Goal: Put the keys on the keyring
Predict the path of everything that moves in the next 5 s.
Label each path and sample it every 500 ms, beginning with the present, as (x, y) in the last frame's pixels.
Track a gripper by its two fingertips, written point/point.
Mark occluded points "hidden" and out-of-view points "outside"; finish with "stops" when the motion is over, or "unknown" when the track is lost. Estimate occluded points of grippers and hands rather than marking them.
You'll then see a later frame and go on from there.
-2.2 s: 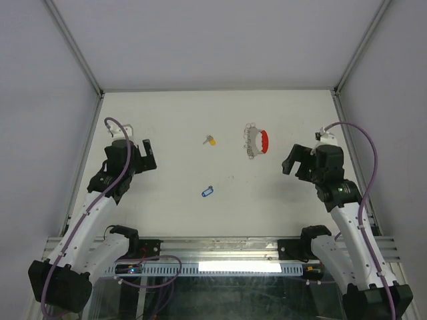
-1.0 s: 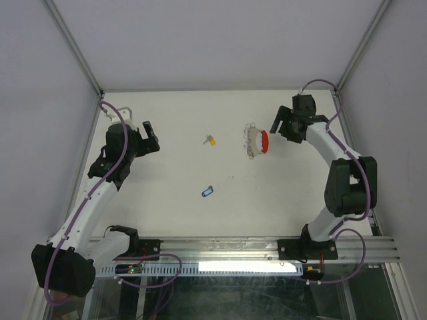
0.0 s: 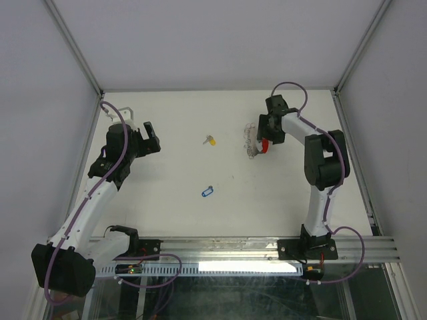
metal keyring holder with red handle: (256, 141) (256, 141) (253, 146) (253, 158) (252, 169) (252, 179) stops
robot's left gripper: (134, 145)/(157, 139) (134, 146)/(158, 141) (135, 146)/(158, 141) (143, 147)/(166, 143) stops
robot's right gripper: (261, 141)/(273, 143) (260, 142)/(270, 143) (258, 153)/(265, 153) (256, 177)/(263, 177) (262, 173)/(272, 172) (259, 173)/(268, 172) (255, 163)/(265, 163) (251, 154)/(257, 158) (251, 153)/(255, 155) (250, 155)/(253, 157) (248, 157)/(251, 159)

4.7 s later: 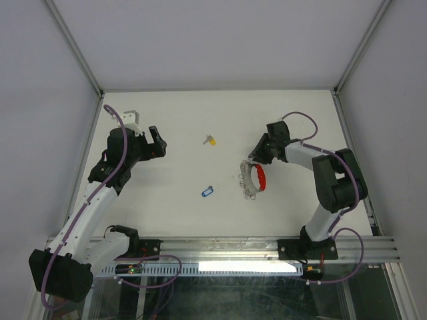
metal keyring holder with red handle: (252, 179) (252, 179) (252, 179) (252, 175) (251, 158) (247, 151) (241, 158) (241, 161) (240, 176) (241, 171) (240, 158)
robot's left gripper: (142, 147)/(165, 143) (142, 147)/(165, 143) (142, 147)/(165, 143) (142, 147)/(165, 143) (141, 139)/(165, 138) (162, 132)/(180, 141) (187, 135)/(198, 152) (188, 133)/(203, 145) (184, 137)/(201, 148) (198, 145)/(211, 160) (220, 149)/(225, 160)
robot's right gripper: (250, 156)/(253, 158) (248, 157)/(251, 159) (248, 159)/(250, 160) (249, 158)/(249, 158) (253, 141)/(253, 141) (254, 139)/(254, 139) (244, 153)/(244, 153) (244, 150)/(244, 150) (246, 151)/(246, 151) (244, 151)/(244, 151) (241, 150)/(241, 150)

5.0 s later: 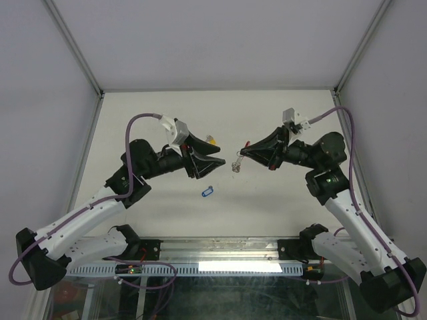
metal keyring holder with red handle: (240, 157) (237, 171) (235, 181) (238, 165) (241, 171) (240, 177) (233, 169) (214, 169) (212, 172) (210, 184) (218, 195)
robot's left gripper: (221, 149)/(225, 160) (231, 152)/(233, 159) (238, 157)/(238, 161) (239, 159)/(240, 161) (241, 159)/(241, 159) (239, 158)/(239, 159) (231, 156)/(231, 157) (215, 160)/(215, 161) (209, 167)/(210, 167) (210, 170)/(211, 170) (217, 180)/(217, 181)
robot's right gripper: (241, 150)/(241, 150) (240, 151)/(240, 151) (240, 151)/(240, 151) (240, 152)/(240, 152) (239, 153)/(239, 153) (242, 158)/(243, 152) (252, 159)/(255, 149) (252, 159)/(257, 151) (253, 160)/(257, 153) (246, 172)/(250, 164) (232, 186)/(232, 177)

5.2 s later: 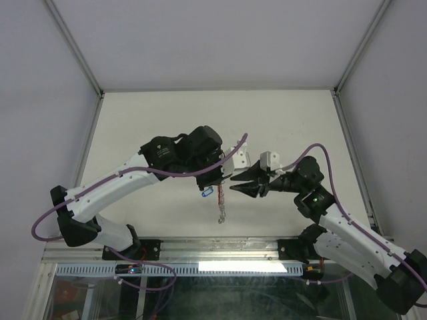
metal keyring holder with red handle: (221, 199) (223, 194) (224, 201) (224, 198) (226, 189) (227, 188) (227, 192) (224, 192) (224, 192) (225, 190) (228, 189)
robot's left gripper: (220, 184)/(220, 184) (222, 187)/(222, 188) (223, 188)/(223, 189) (224, 186)/(225, 189) (213, 165)/(217, 180) (223, 168)/(226, 180) (230, 177)/(231, 184) (233, 180)/(233, 184) (233, 181)/(233, 182) stops
robot's right gripper: (229, 186)/(230, 179) (226, 188)/(226, 182) (223, 189)/(223, 186) (224, 187)/(224, 187) (230, 184)/(230, 184) (232, 181)/(232, 181) stops

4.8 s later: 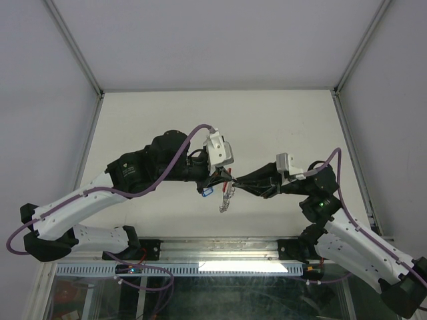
metal keyring holder with red handle: (228, 190) (228, 189) (228, 189) (230, 190) (232, 191) (233, 190) (235, 188) (237, 188) (236, 189) (237, 191) (241, 195)
robot's left gripper: (232, 178)/(232, 179) (232, 178)/(233, 179) (232, 179)/(233, 180) (232, 180)/(232, 181) (231, 180)/(232, 181) (230, 176)/(231, 184) (206, 142)/(222, 169) (180, 119)/(205, 126) (187, 115)/(208, 109) (187, 113)/(208, 107) (187, 108)/(209, 103)
robot's right gripper: (232, 183)/(232, 180) (232, 180)/(232, 180) (232, 180)/(232, 176) (233, 179)/(234, 175) (233, 177)/(233, 177) (233, 177)/(233, 177) (235, 172)/(235, 172) (237, 174)/(237, 174) (238, 176)/(238, 176) (239, 180)/(239, 180) (242, 184)/(242, 184)

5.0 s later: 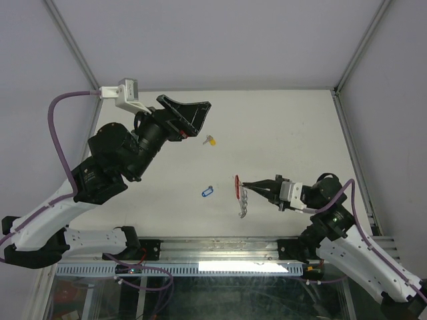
metal keyring holder with red handle: (241, 195) (241, 192) (246, 188) (252, 188) stops
robot's left gripper: (187, 108)/(209, 103) (186, 117)/(211, 116) (191, 156)/(218, 156) (197, 193)/(214, 189) (205, 188)/(212, 186) (204, 189)/(210, 187) (204, 188)/(211, 186) (207, 187)/(214, 186) (210, 186)/(215, 185) (207, 184)/(220, 183) (210, 186)/(222, 185)
robot's right gripper: (242, 184)/(242, 184) (243, 182)/(243, 182) (250, 176)/(250, 176) (256, 175)/(256, 175) stops

